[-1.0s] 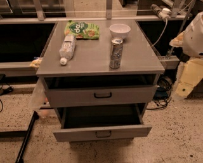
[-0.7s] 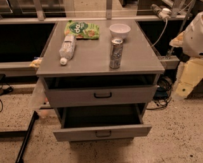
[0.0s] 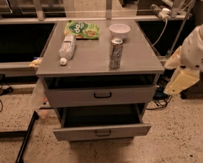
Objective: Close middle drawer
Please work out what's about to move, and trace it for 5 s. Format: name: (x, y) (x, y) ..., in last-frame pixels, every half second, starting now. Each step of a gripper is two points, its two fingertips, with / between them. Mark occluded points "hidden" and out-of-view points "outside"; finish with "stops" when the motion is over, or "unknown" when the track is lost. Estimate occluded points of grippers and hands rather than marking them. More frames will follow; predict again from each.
robot gripper with yellow fingers: (165, 67)/(165, 92) (155, 96)/(156, 103) (146, 109)/(147, 113) (144, 114)/(146, 117) (139, 126)/(139, 129) (133, 135)/(134, 139) (131, 140)/(131, 143) (129, 142)/(129, 144) (128, 139)/(128, 142) (126, 134)/(126, 137) (124, 130)/(125, 133)

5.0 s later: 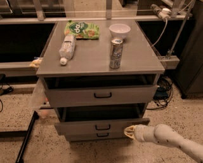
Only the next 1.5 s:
gray drawer with black handle: (102, 120) (102, 119) (101, 116) (101, 116)
robot gripper with yellow fingers: (124, 130)/(125, 133) (123, 125)/(124, 128) (122, 119)/(123, 122) (123, 123)/(123, 126)

